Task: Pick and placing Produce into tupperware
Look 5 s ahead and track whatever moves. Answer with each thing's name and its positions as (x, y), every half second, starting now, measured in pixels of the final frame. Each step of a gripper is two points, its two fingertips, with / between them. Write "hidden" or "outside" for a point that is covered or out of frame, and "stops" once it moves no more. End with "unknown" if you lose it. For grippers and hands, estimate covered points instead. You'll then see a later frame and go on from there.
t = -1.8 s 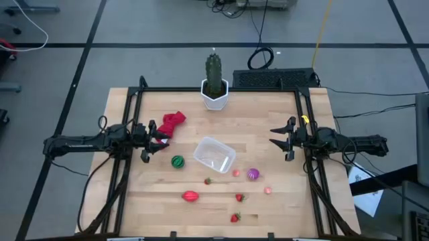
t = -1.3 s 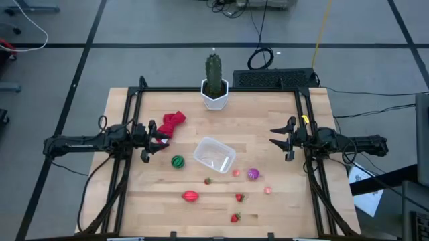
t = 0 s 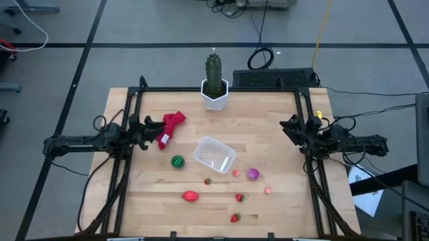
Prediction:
robot's left gripper: (167, 124)/(166, 129) (153, 110)/(153, 116) (167, 134)/(170, 140) (173, 160)/(178, 165) (176, 158)/(182, 164) (171, 152)/(182, 164) (168, 161)/(181, 172) (170, 160)/(182, 172) (174, 161)/(185, 172) stops
robot's right gripper: (283, 129)/(280, 123) (286, 122)/(283, 114) (278, 115)/(278, 105) (286, 107)/(287, 96) (285, 108)/(287, 96) (285, 108)/(287, 97) (276, 110)/(277, 100) (271, 112)/(272, 101) stops

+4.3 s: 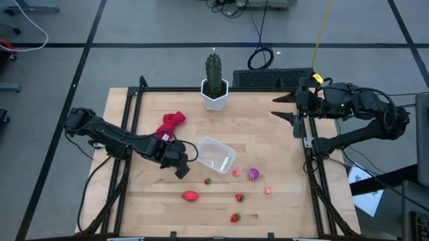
robot's left gripper: (175, 158)/(185, 169) (174, 156)/(185, 168) (175, 161)/(186, 173) (178, 162)/(188, 173) (183, 158)/(193, 170) (180, 151)/(190, 164) (183, 151)/(190, 165) (181, 153)/(189, 167) (179, 153)/(187, 167) (182, 151)/(190, 165) (185, 150)/(193, 164)

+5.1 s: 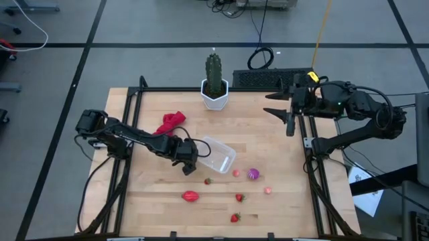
green toy watermelon: hidden hidden hidden hidden hidden hidden hidden (190, 147) (203, 142) (206, 143) (209, 145)
robot's left gripper: (185, 150)/(193, 164) (181, 152)/(188, 166) (181, 153)/(189, 167) (183, 154)/(190, 166) (185, 155)/(191, 165) (183, 156)/(189, 166) (179, 153)/(186, 162) (190, 145)/(196, 155) (201, 137)/(207, 149) (202, 142)/(207, 153) (204, 144)/(211, 154)
robot's right gripper: (264, 108)/(265, 97) (264, 108)/(265, 97) (264, 105)/(266, 95) (264, 105)/(266, 95) (264, 105)/(266, 95) (264, 105)/(266, 95) (264, 105)/(266, 95) (262, 105)/(264, 94) (261, 104)/(263, 93) (267, 80)/(273, 70) (271, 70)/(278, 59)

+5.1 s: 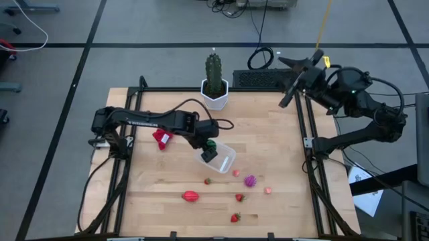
robot's left gripper: (205, 145)/(212, 155) (207, 146)/(215, 157) (209, 147)/(216, 159) (208, 151)/(217, 161) (209, 153)/(219, 162) (209, 154)/(220, 162) (211, 152)/(222, 161) (210, 154)/(221, 162) stops

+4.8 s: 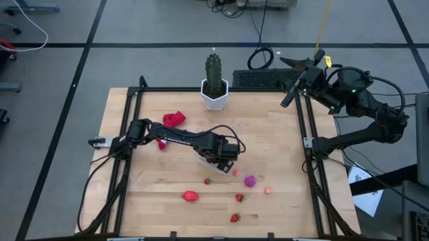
robot's left gripper: (210, 156)/(220, 164) (209, 155)/(222, 165) (209, 151)/(223, 162) (202, 137)/(215, 150) (188, 179)/(197, 197) (183, 183)/(186, 203) (189, 187)/(190, 207) (191, 192)/(192, 212) (189, 192)/(191, 213) (192, 191)/(194, 211) (191, 190)/(193, 210)
robot's right gripper: (273, 69)/(280, 59) (273, 69)/(280, 59) (273, 69)/(280, 59) (273, 69)/(280, 59) (274, 69)/(281, 59) (273, 71)/(280, 61) (272, 77)/(278, 67) (271, 80)/(276, 70) stops

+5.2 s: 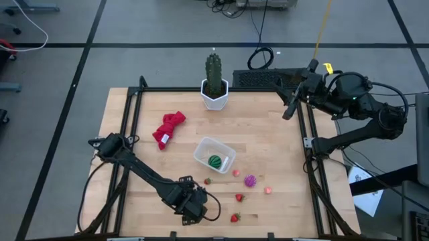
robot's left gripper: (193, 192)/(195, 212) (191, 191)/(192, 210) (192, 191)/(193, 207) (193, 195)/(194, 205) (189, 196)/(190, 206) (188, 193)/(190, 206) (184, 187)/(194, 198) (167, 195)/(178, 205) (160, 189)/(168, 205) (156, 190)/(163, 208) (160, 191)/(164, 209)

